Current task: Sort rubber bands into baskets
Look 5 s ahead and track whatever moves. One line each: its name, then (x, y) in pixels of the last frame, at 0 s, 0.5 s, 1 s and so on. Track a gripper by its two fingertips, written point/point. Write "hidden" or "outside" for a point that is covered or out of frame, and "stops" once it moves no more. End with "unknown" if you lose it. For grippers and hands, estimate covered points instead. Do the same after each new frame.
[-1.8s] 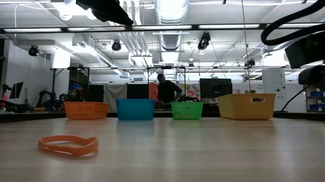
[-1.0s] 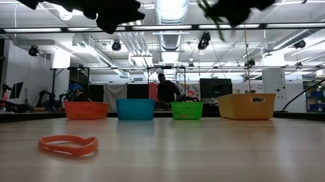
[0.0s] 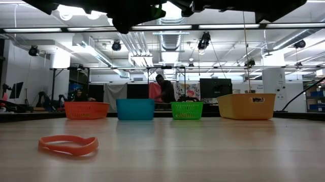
green rubber band: (159, 8) (136, 30) (113, 53) (96, 76) hidden hidden hidden hidden hidden hidden hidden
robot's left gripper: (164, 11)/outside (166, 6)/(166, 6) (123, 56)/(123, 56) (89, 86)/(89, 86) (87, 90)/(89, 90) (103, 75)/(106, 75) (109, 52)/(112, 51) (108, 49)/(111, 48) (108, 50)/(111, 49) (111, 47)/(114, 46) (115, 43)/(117, 40)
robot's right gripper: outside outside outside/(171, 8) (169, 12)/(171, 21) (170, 18)/(173, 28) (215, 63)/(213, 74) outside outside outside outside (236, 64)/(236, 64)

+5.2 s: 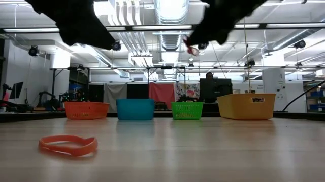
red rubber band: (191, 47) (180, 65) (183, 94) hidden hidden hidden hidden hidden hidden hidden hidden
thin yellow rubber band: hidden hidden hidden hidden hidden hidden hidden hidden (21, 111) (83, 126) (95, 129)
robot's left gripper: (111, 46)/(114, 42) (109, 48)/(111, 43) (109, 48)/(111, 43) (107, 48)/(109, 42) (52, 71)/(55, 60) outside outside outside (42, 76)/(42, 76) (95, 6)/(95, 6) (88, 46)/(88, 46)
robot's right gripper: (191, 47)/(191, 47) (175, 65)/(175, 65) (183, 89)/(184, 89) (180, 87)/(185, 88) (175, 73)/(179, 76) (172, 69)/(175, 72) (172, 70)/(175, 72) (172, 70)/(175, 72) (172, 70)/(175, 73) (163, 41)/(162, 47) (169, 46)/(166, 52)

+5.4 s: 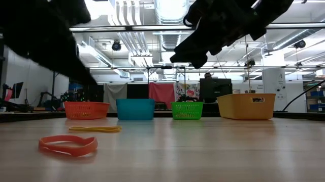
thin yellow rubber band: (95, 129) (95, 129) (95, 129) (99, 114) (104, 98) (109, 82) (124, 44) (132, 45) (140, 30) (149, 55) (141, 76)
robot's left gripper: (96, 83)/(96, 84) (95, 114)/(92, 116) (95, 119)/(91, 122) (101, 133)/(98, 140) (99, 130)/(99, 130) (120, 51)/(120, 51) (126, 23)/(126, 23) (137, 16)/(137, 16) (149, 2)/(149, 2) (151, 29)/(151, 29) (140, 56)/(140, 56)
robot's right gripper: (174, 52)/(171, 59) (180, 54)/(177, 62) (181, 53)/(177, 61) (182, 52)/(178, 60) (182, 52)/(178, 60) (167, 48)/(164, 53) (153, 31)/(153, 40) (146, 17)/(148, 30) (146, 22)/(148, 28) (155, 26)/(160, 32) (167, 39)/(175, 44)

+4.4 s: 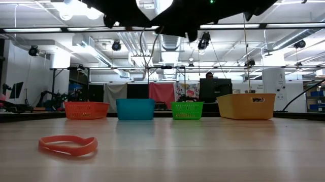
thin yellow rubber band: (151, 51) (142, 73) (136, 90) hidden hidden hidden hidden hidden hidden hidden hidden
thick orange-red rubber band: (68, 145) (68, 145) (68, 145) (68, 145) (68, 145) (68, 145) (67, 145) (65, 146) (63, 146) (128, 78) (166, 51)
robot's left gripper: (151, 24)/(151, 24) (144, 51)/(144, 51) (140, 78)/(140, 78) (144, 82)/(144, 82) (129, 84)/(134, 86) (124, 73)/(116, 68) (105, 92)/(88, 87) (83, 141)/(57, 148) (72, 150)/(71, 151) (134, 77)/(134, 77) (180, 44)/(180, 44)
robot's right gripper: (151, 24)/(154, 30) (166, 37)/(174, 41) (169, 43)/(176, 47) (171, 49)/(178, 52) (174, 59)/(181, 63) (177, 63)/(182, 66) (191, 61)/(194, 65) (210, 54)/(209, 61) (215, 52)/(212, 60) (209, 44)/(204, 53) (208, 32)/(202, 45)

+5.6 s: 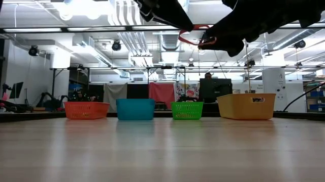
thick orange-red rubber band: (198, 35) (196, 38) (200, 49) (198, 64) (186, 99) hidden hidden hidden hidden hidden hidden
robot's left gripper: (190, 28)/(190, 28) (190, 27)/(190, 27) (176, 29)/(180, 29) (145, 42)/(146, 44) (84, 57)/(83, 62) (74, 66)/(72, 73) (27, 81)/(20, 81) outside outside outside outside
robot's right gripper: (205, 35)/(202, 46) (204, 41)/(204, 42) (202, 52)/(202, 52) (197, 61)/(197, 61) (190, 94)/(190, 94) (186, 98)/(189, 97) (193, 87)/(198, 86) (195, 79)/(199, 80) stops

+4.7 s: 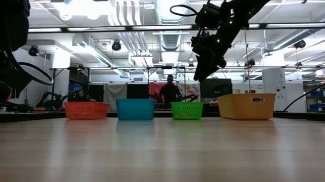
green rubber band: hidden hidden hidden (103, 68) (94, 93) hidden hidden hidden hidden hidden hidden
robot's left gripper: outside outside (99, 18)/(99, 18) (111, 67)/(111, 67) (101, 89)/(101, 89) (96, 92)/(99, 91) (105, 82)/(109, 79) (90, 21)/(88, 16) (78, 24)/(77, 23) (82, 51)/(82, 50) (83, 54)/(82, 53)
robot's right gripper: (196, 80)/(200, 80) (196, 80)/(200, 80) (208, 76)/(210, 78) (213, 46)/(213, 53) (212, 51)/(213, 58) (213, 52)/(212, 58) (214, 53)/(212, 59) (226, 27)/(219, 35) (253, 14)/(243, 22) (274, 22)/(260, 29) (273, 32)/(259, 41)

